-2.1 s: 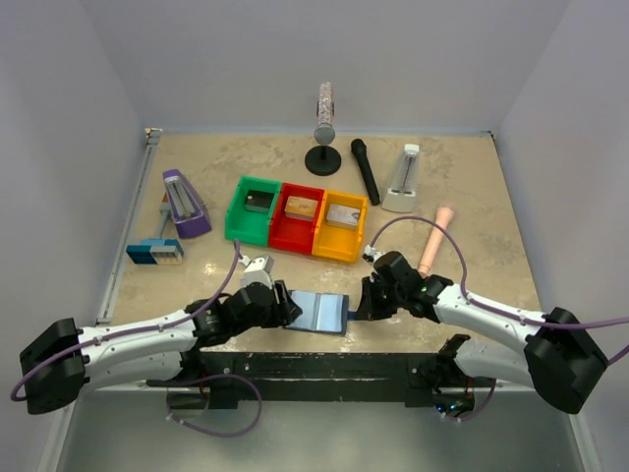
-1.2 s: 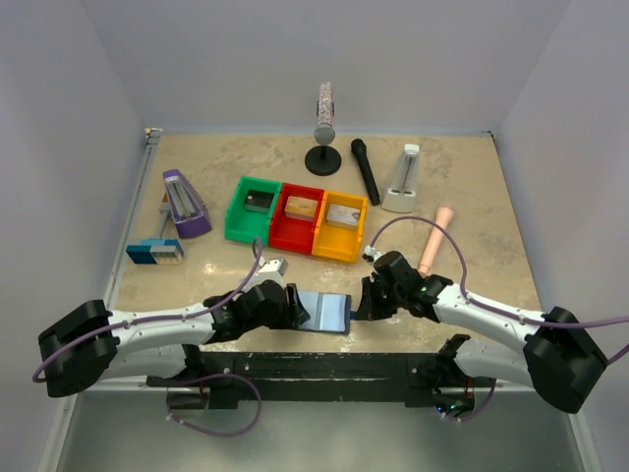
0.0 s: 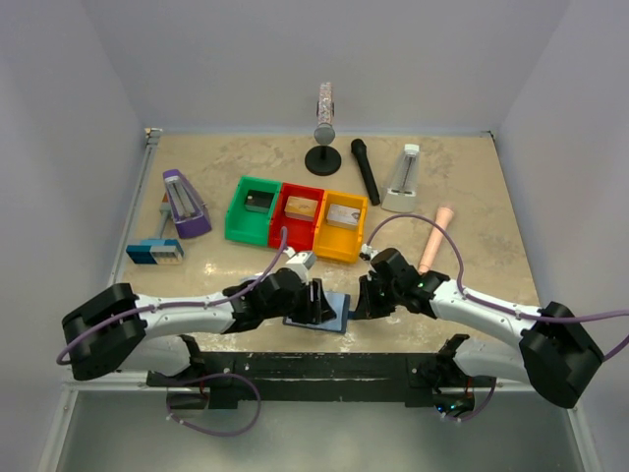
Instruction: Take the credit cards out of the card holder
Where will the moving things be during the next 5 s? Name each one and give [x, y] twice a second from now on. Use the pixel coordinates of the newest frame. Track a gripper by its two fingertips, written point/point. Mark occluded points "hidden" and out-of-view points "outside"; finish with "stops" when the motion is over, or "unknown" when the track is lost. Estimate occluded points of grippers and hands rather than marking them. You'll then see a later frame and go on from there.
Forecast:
robot's left gripper: [322, 312]/[335, 314] [298, 297]/[313, 298] [285, 308]/[302, 307] [289, 312]/[306, 311] [286, 304]/[303, 304] [289, 311]/[307, 312] [295, 313]/[311, 314] [304, 314]/[320, 316] [306, 309]/[321, 312] [307, 305]/[323, 308] [286, 311]/[303, 312]

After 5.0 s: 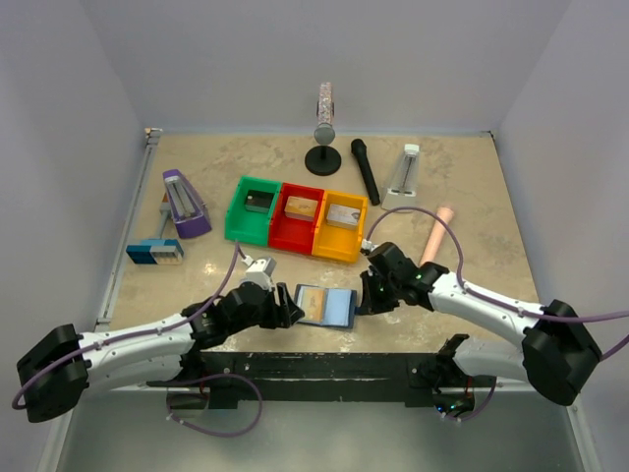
blue card holder: [325, 306] [332, 307] [334, 308] [334, 308] [337, 308] [340, 309] stops
gold credit card: [313, 304] [320, 306] [321, 306] [323, 306] [325, 307] stops
robot's left gripper: [286, 311]/[303, 312] [286, 311]/[302, 312] [288, 311]/[304, 312] [301, 306]/[314, 307] [305, 308]/[315, 309] [308, 302]/[315, 302] [314, 302]/[322, 303] [319, 307]/[322, 308] [320, 310]/[320, 310] stops
robot's right gripper: [363, 312]/[363, 312] [369, 311]/[373, 310] [368, 306]/[381, 303] [341, 306]/[343, 306] [339, 314]/[341, 314] [345, 314]/[347, 315] [345, 305]/[356, 305] [331, 307]/[341, 308] [331, 309]/[339, 310] stops

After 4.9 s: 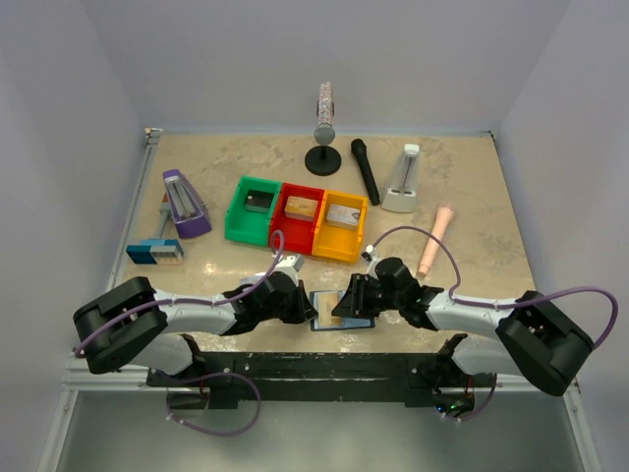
robot's right gripper: [332, 312]/[340, 314] [333, 313]/[340, 314] [332, 313]/[340, 314] [331, 315]/[338, 315] [330, 314]/[337, 314] [329, 315]/[336, 315] [329, 313]/[336, 314] [327, 310]/[335, 311] [323, 311]/[331, 312] stops

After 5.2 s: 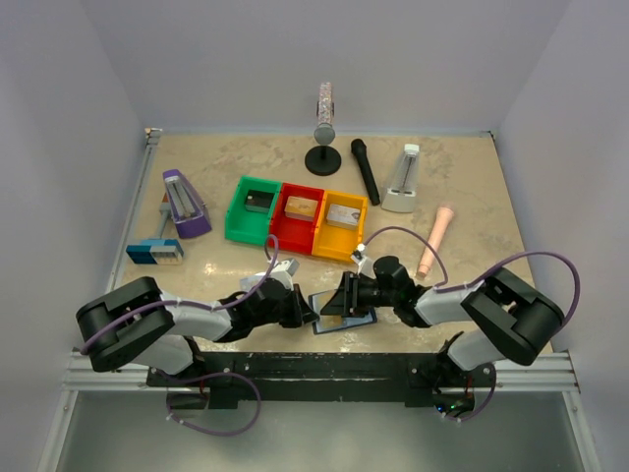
gold credit card: [331, 311] [333, 311] [335, 310] [338, 308] [340, 308] [342, 310] [346, 307] [347, 305] [341, 306] [333, 301] [326, 297]
robot's left gripper: [318, 316]/[318, 316] [316, 317]/[316, 317] [315, 316]/[315, 316] [313, 316]/[313, 316] [313, 316]/[313, 316] [313, 316]/[313, 316] [313, 316]/[313, 316] [315, 306]/[321, 307] [308, 292]/[320, 296] [305, 292]/[315, 298] [313, 294]/[320, 300]
robot's right gripper: [320, 312]/[327, 313] [322, 312]/[330, 313] [325, 312]/[332, 313] [329, 311]/[334, 311] [334, 311]/[338, 311] [341, 313]/[342, 313] [347, 310]/[347, 310] [356, 306]/[356, 306] [346, 311]/[346, 311] [334, 304]/[334, 304] [328, 301]/[328, 301]

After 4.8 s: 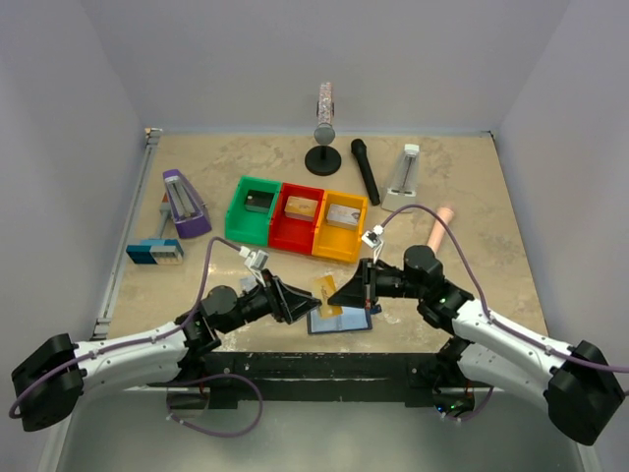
gold credit card: [327, 297] [325, 298] [322, 305] [327, 328] [326, 337] [325, 339] [327, 338] [332, 301] [326, 292] [320, 282] [314, 281]
robot's left gripper: [311, 294]/[320, 300] [317, 297]/[320, 300] [318, 305]/[318, 305] [323, 329]/[323, 329] [321, 339]/[321, 339] [322, 338]/[322, 338] [321, 332]/[322, 339] [268, 278]/[277, 286] [247, 284]/[256, 284] [249, 285]/[257, 285] [252, 290]/[260, 290]
robot's right gripper: [329, 300]/[329, 300] [326, 301]/[326, 301] [326, 305]/[331, 300] [336, 318]/[339, 306] [343, 330]/[344, 320] [335, 337]/[336, 332] [333, 330]/[333, 330] [341, 297]/[341, 297] [336, 279]/[336, 279] [329, 277]/[329, 277] [320, 278]/[321, 278]

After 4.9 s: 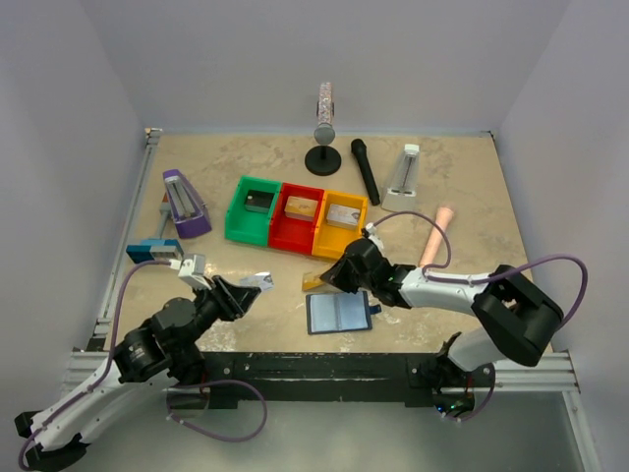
robot's left gripper: [251, 288]/[259, 288] [253, 291]/[260, 291] [253, 291]/[260, 291] [253, 292]/[261, 291] [266, 297]/[275, 297] [284, 302]/[294, 302] [307, 284]/[315, 284] [313, 287]/[320, 288] [312, 288]/[319, 288] [310, 284]/[317, 284] [306, 276]/[314, 276]
robot's right gripper: [323, 277]/[323, 277] [319, 278]/[321, 279] [318, 278]/[325, 283] [321, 278]/[331, 284] [349, 283]/[369, 284] [366, 308]/[385, 307] [368, 307]/[386, 306] [370, 309]/[388, 308] stops

